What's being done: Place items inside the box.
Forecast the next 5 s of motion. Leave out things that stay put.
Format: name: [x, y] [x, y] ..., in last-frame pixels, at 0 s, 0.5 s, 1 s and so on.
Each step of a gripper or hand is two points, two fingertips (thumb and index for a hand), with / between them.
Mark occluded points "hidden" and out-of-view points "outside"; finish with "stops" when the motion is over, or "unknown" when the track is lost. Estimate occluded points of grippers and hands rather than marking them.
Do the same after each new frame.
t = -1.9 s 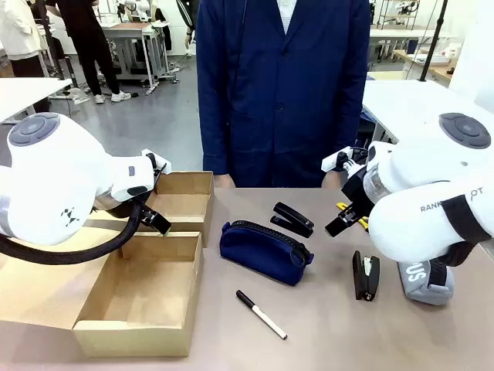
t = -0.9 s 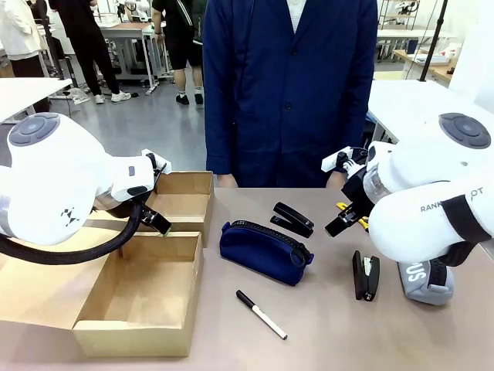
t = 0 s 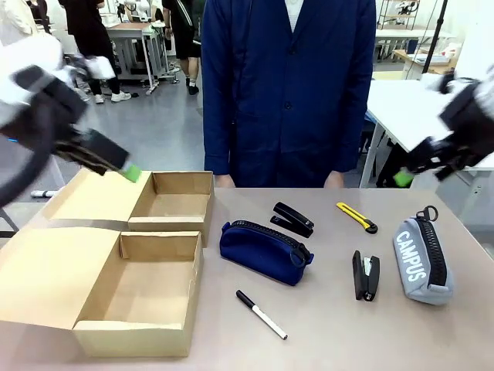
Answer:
black stapler: [366, 276] [366, 276] [366, 276] [366, 276] [366, 276] [340, 267] [275, 243] [210, 220] [172, 206] stops
hand on the left: [233, 192]/[228, 202] [233, 192]/[228, 202] [233, 192]/[228, 202] [232, 192]/[228, 202] [229, 190]/[224, 201] [221, 191]/[214, 201] [206, 198]/[193, 206] [191, 205]/[172, 211] [186, 205]/[167, 211] [196, 197]/[185, 206] [202, 192]/[196, 203]
hand on the right: [324, 190]/[330, 201] [323, 190]/[329, 201] [323, 190]/[328, 201] [320, 186]/[327, 196] [338, 237]/[355, 255] [343, 257]/[364, 277] [331, 230]/[346, 246] [319, 203]/[329, 214] [312, 187]/[318, 196] [312, 188]/[317, 199] [313, 190]/[318, 201]
robot's left gripper: [134, 177]/[106, 171] outside outside outside stops
robot's right gripper: [441, 180]/[404, 181] outside outside outside outside outside outside outside [468, 225]/[428, 207] [445, 258]/[404, 247] [440, 269]/[401, 258]

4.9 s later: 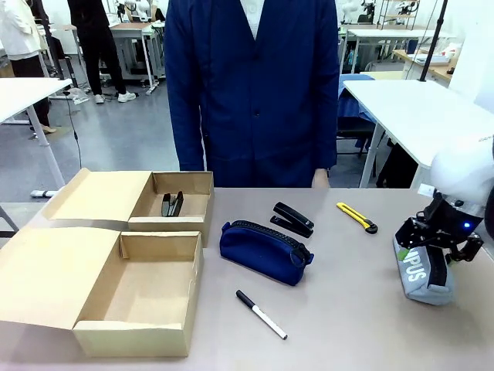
grey CAMPUS pencil case: [424, 259] [424, 259] [424, 259] [425, 260] [439, 249] [459, 231] [440, 220] [395, 214] [349, 207] [222, 220] [133, 244]
white pen with black cap: [262, 315] [262, 315] [262, 315] [262, 315] [264, 310] [268, 302] [252, 280] [224, 251] [196, 221] hidden hidden
hand on the left: [202, 192]/[196, 203] [203, 192]/[197, 203] [225, 187]/[218, 195] [256, 178]/[252, 189] [270, 209]/[271, 224] [275, 267]/[279, 284] [265, 264]/[269, 280] [247, 220]/[247, 234] [229, 175]/[225, 188] outside outside
hand on the right: [313, 190]/[318, 201] [313, 191]/[319, 202] [318, 191]/[324, 202] [324, 190]/[330, 201] [327, 189]/[332, 200] [328, 188]/[333, 198] outside outside outside [309, 190]/[314, 201] [310, 190]/[315, 201]
robot's right gripper: [441, 269]/[401, 258] [432, 269]/[406, 261] [431, 270]/[410, 264] [424, 269]/[420, 268] [433, 266]/[430, 266] [484, 243]/[482, 242] [440, 231]/[438, 229] [443, 229]/[441, 227] [394, 219]/[392, 217] [207, 222]/[204, 219] [122, 258]/[119, 256]

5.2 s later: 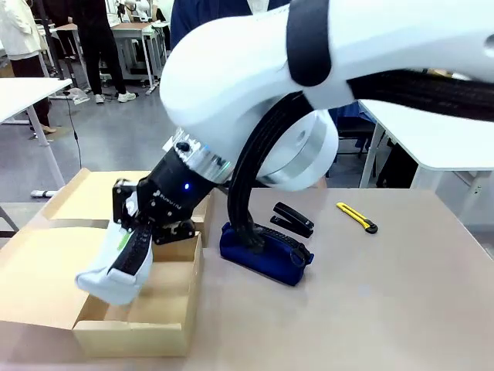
grey CAMPUS pencil case: [121, 254] [120, 267] [121, 277] [126, 285] [130, 291] [130, 291] [133, 288] [136, 285] stops
yellow utility knife: [357, 218] [357, 218] [357, 218] [357, 218] [357, 218] [357, 218] hidden hidden hidden [157, 206] [156, 209]
hand on the left: outside outside outside outside outside outside outside [286, 138]/[283, 150] [219, 169]/[214, 184] [185, 187]/[178, 201] [225, 174]/[219, 180]
hand on the right: [310, 190]/[316, 201] [311, 190]/[317, 201] outside outside outside [360, 224]/[376, 235] outside outside outside outside outside
robot's right gripper: [126, 249]/[122, 247] [127, 264]/[124, 263] [121, 271]/[118, 270] [132, 285]/[129, 284] [136, 295]/[133, 295] [151, 297]/[116, 287] [155, 296]/[112, 284] [155, 295]/[112, 282] [162, 278]/[113, 263] [280, 289]/[233, 261] [290, 291]/[245, 262]

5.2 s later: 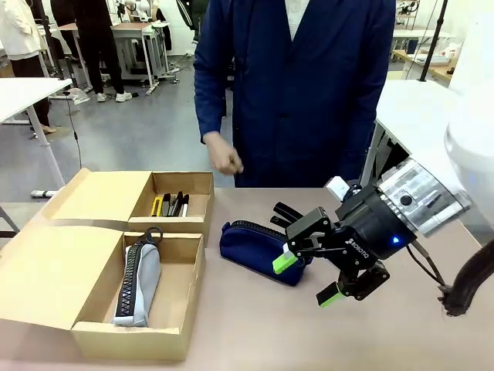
navy blue pencil case: [265, 252] [265, 252] [265, 252] [265, 252] [265, 252] [265, 252] [265, 252] [265, 252] [248, 215] [209, 171] [188, 195]
hand on the left: [242, 169]/[235, 172] [228, 191]/[222, 201] outside outside outside outside outside [290, 229]/[301, 249] [261, 201]/[259, 222] [211, 167]/[186, 179] [188, 201]/[165, 211]
robot's right gripper: [290, 291]/[245, 262] [290, 291]/[245, 262] [321, 288]/[283, 254] [436, 219]/[428, 167] outside outside outside outside [485, 212]/[480, 162] [471, 215]/[460, 173] [364, 203]/[340, 180]

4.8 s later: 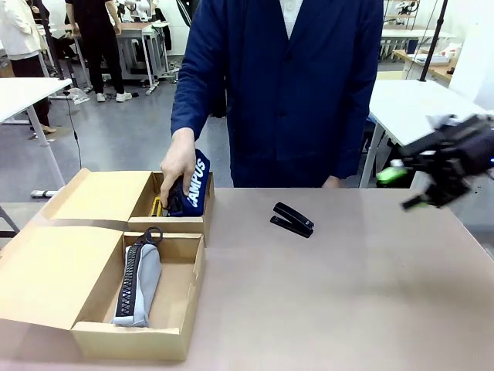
navy blue pencil case: [188, 185] [190, 200] [194, 201] stops
black stapler: [293, 220] [293, 220] [293, 220] [293, 220] [292, 220] [292, 220] [292, 220] [292, 220] [296, 211] [304, 232] [310, 240]
hand on the left: [186, 193]/[164, 206] [192, 209]/[169, 215] [200, 197]/[181, 202] [210, 176]/[200, 187] [222, 185]/[216, 194] outside outside [218, 193]/[211, 202] [230, 186]/[225, 196] [152, 162]/[152, 175] [124, 141]/[127, 157]
hand on the right: [323, 191]/[328, 202] [322, 192]/[327, 202] outside outside outside outside outside outside [281, 167]/[283, 179] [209, 186]/[202, 197] [197, 205]/[188, 218]
robot's right gripper: [406, 209]/[384, 180] [352, 206]/[326, 185] [329, 216]/[306, 208] [307, 205]/[287, 211] [300, 213]/[281, 222] [296, 218]/[286, 223] [294, 223]/[287, 227] [294, 223]/[288, 226] [298, 214]/[291, 217] [306, 237]/[297, 237] [310, 246]/[301, 247]

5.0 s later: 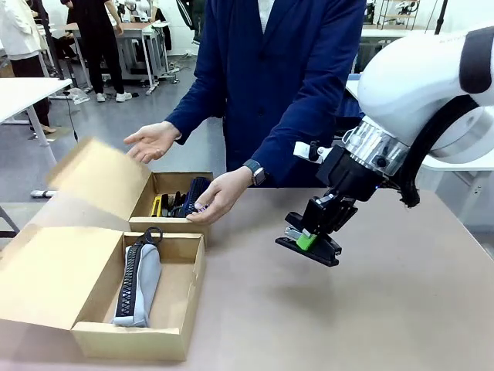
black stapler: [310, 240] [304, 242] [300, 242] [297, 243] [287, 243] [237, 243] [174, 250] [164, 266] [163, 286] [167, 306] [171, 307]
cardboard box with hinged lid: [139, 195] [165, 201] [171, 203] stops
hand on the left: [124, 141]/[127, 157] [194, 156]/[179, 161] [211, 158]/[197, 162] [215, 157]/[206, 163] [218, 169]/[211, 177] [218, 188]/[211, 199] outside outside outside outside outside
hand on the right: [197, 205]/[188, 218] [193, 184]/[198, 206] [201, 183]/[208, 203] [212, 189]/[218, 203] [219, 192]/[224, 203] outside outside outside outside outside [327, 189]/[333, 199]
robot's right gripper: [310, 246]/[301, 247] [305, 248]/[296, 248] [300, 248]/[290, 247] [296, 249]/[286, 249] [296, 249]/[286, 249] [239, 246]/[225, 243] [172, 269]/[155, 268] [171, 272]/[154, 270] [175, 274]/[149, 271] [176, 269]/[142, 266] [184, 265]/[138, 257]

